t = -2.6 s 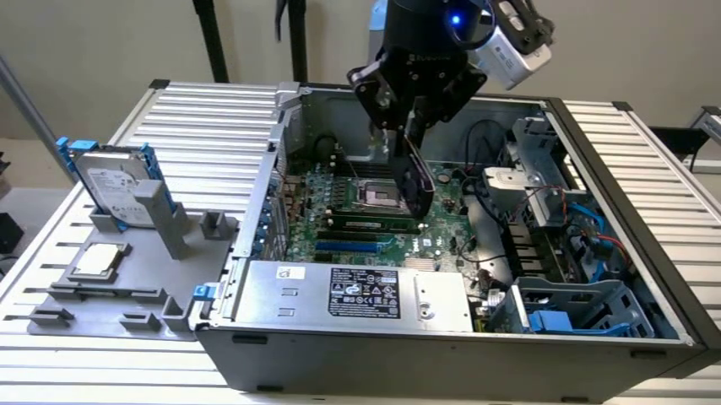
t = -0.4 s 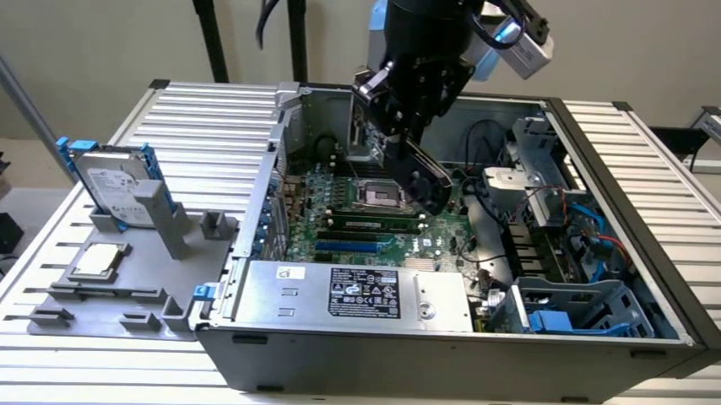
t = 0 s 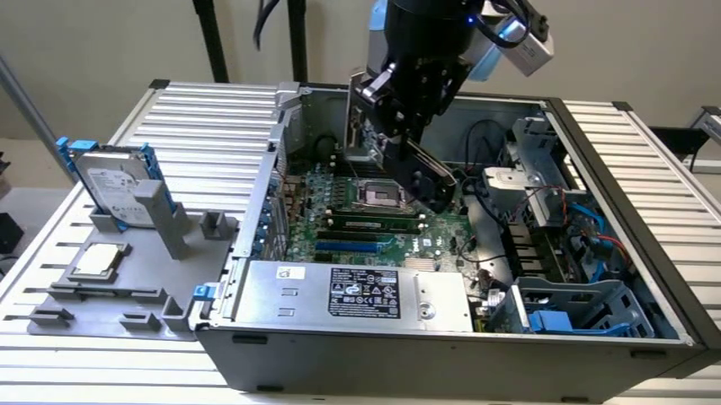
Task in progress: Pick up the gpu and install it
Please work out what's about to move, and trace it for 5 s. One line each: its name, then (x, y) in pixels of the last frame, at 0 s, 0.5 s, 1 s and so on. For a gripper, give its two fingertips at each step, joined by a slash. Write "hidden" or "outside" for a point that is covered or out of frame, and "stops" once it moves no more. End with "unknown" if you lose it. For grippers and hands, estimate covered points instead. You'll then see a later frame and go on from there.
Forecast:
graphics card with black cooler: (402, 166) (402, 166) (402, 165) (401, 165) (400, 165) (399, 165) (398, 165) (394, 169) (390, 174) (385, 179) (381, 183)
gripper: (407, 149)/(397, 154) (407, 149)/(397, 155) (406, 150)/(397, 157) (405, 151)/(398, 159) (404, 152)/(398, 160) (403, 154)/(398, 162) (402, 155)/(399, 164) (401, 156)/(399, 166) (400, 159)/(399, 168) (396, 163)/(396, 173) (389, 170)/(388, 180)

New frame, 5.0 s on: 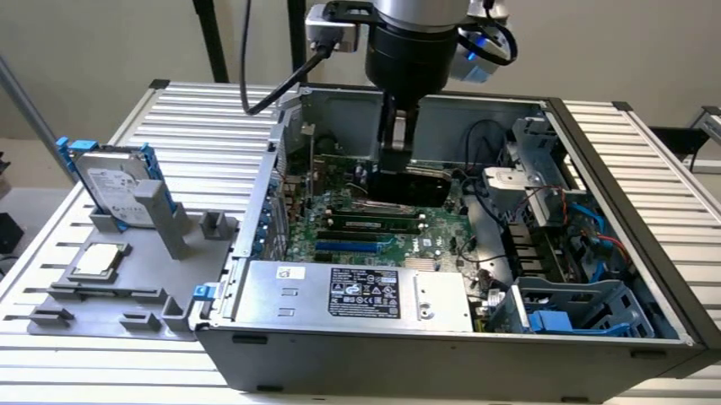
graphics card with black cooler: (381, 183) (375, 189) (368, 194) (362, 199) (357, 204) (354, 208) (352, 211) (350, 214) (348, 218) stops
gripper: (389, 170)/(388, 180) (375, 177)/(375, 187) (367, 182)/(366, 192) (365, 188)/(364, 198) (361, 193)/(360, 203) (357, 196)/(357, 206) (356, 201)/(355, 211) (355, 206)/(355, 216) (355, 210)/(354, 221) stops

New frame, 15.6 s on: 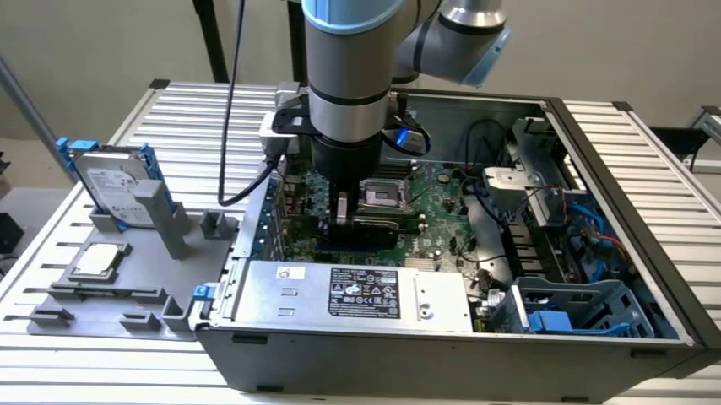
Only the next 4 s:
gripper: (344, 225)/(344, 235) (344, 225)/(344, 235) (344, 226)/(344, 236) (344, 227)/(344, 237) (344, 227)/(343, 237) (344, 223)/(343, 236) (345, 212)/(344, 225) (345, 205)/(344, 218) (344, 211)/(344, 212)

